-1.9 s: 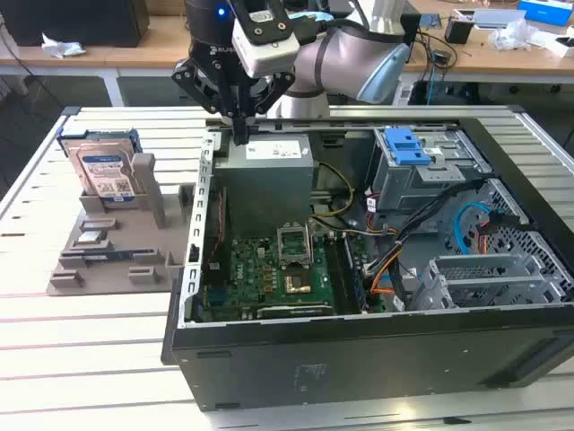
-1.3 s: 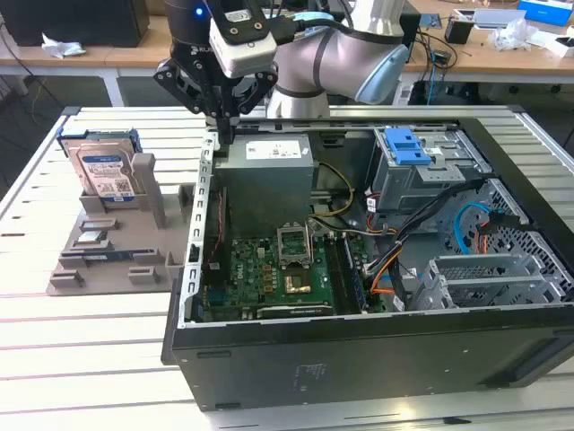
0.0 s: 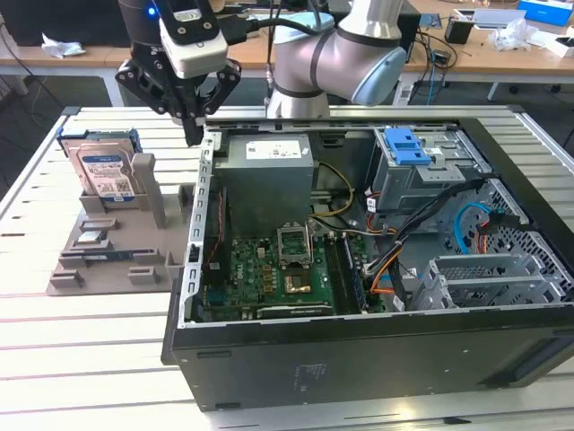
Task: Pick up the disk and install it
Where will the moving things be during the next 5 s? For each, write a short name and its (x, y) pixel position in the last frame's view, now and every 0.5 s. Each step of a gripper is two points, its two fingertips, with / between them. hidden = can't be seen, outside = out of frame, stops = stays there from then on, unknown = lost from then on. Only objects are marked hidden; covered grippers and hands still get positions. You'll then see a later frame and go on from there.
gripper: (204, 143)/(203, 143) (190, 143)/(190, 143) (179, 143)/(179, 143) (170, 143)/(170, 143) (160, 143)/(160, 143) (152, 143)/(151, 143) (140, 144)/(139, 144) (128, 144)/(128, 144) (120, 144)/(119, 144) (112, 144)/(112, 144) (105, 144)/(105, 144)

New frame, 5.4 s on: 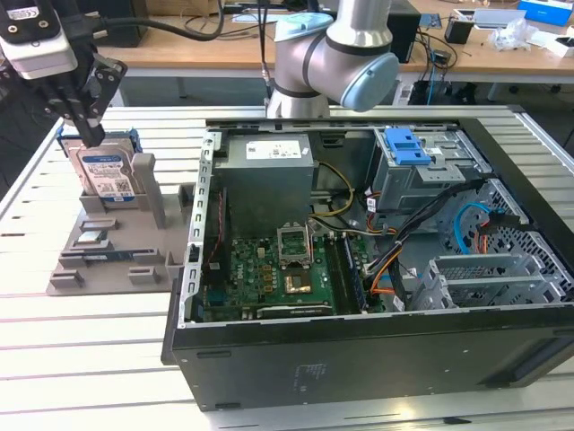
gripper: (100, 144)/(100, 144) (91, 144)/(91, 144) (83, 145)/(83, 145) (73, 145)/(73, 145) (65, 145)/(65, 145) (60, 145)/(60, 145) (55, 145)/(54, 145) (49, 145)/(48, 145) (42, 145)/(42, 145) (33, 146)/(33, 146) (35, 142)/(34, 142)

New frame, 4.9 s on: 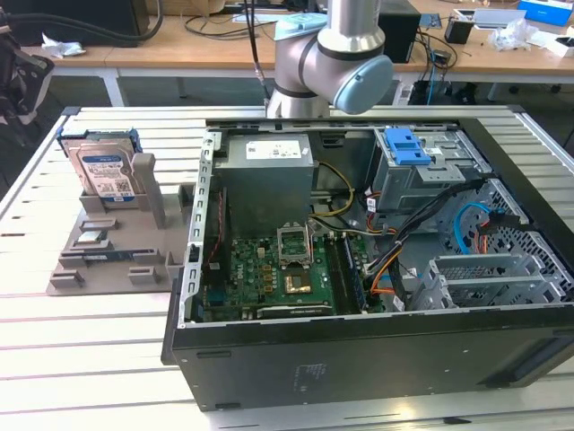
gripper: (34, 143)/(33, 143) (37, 138)/(36, 138) (38, 136)/(38, 136) (40, 133)/(40, 133) (43, 131)/(42, 131) (45, 129)/(45, 129) (47, 128)/(47, 128) (49, 127)/(49, 127) (52, 128)/(52, 128) (56, 127)/(55, 127) (57, 127)/(56, 127)

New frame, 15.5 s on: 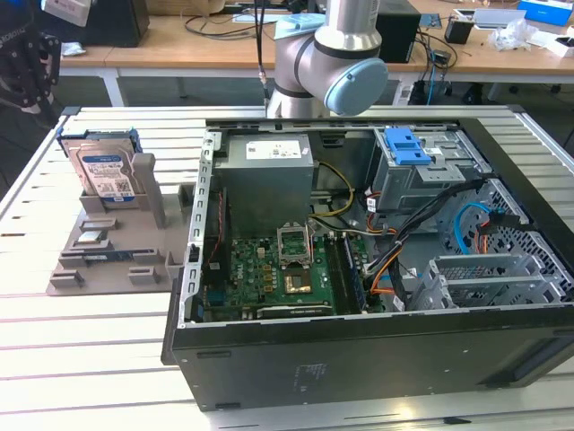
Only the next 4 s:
gripper: (50, 126)/(49, 126) (49, 127)/(49, 127) (49, 127)/(48, 127) (48, 127)/(48, 127) (48, 127)/(48, 127) (50, 124)/(46, 131) (52, 120)/(43, 134) (56, 117)/(47, 131) (64, 117)/(56, 131)

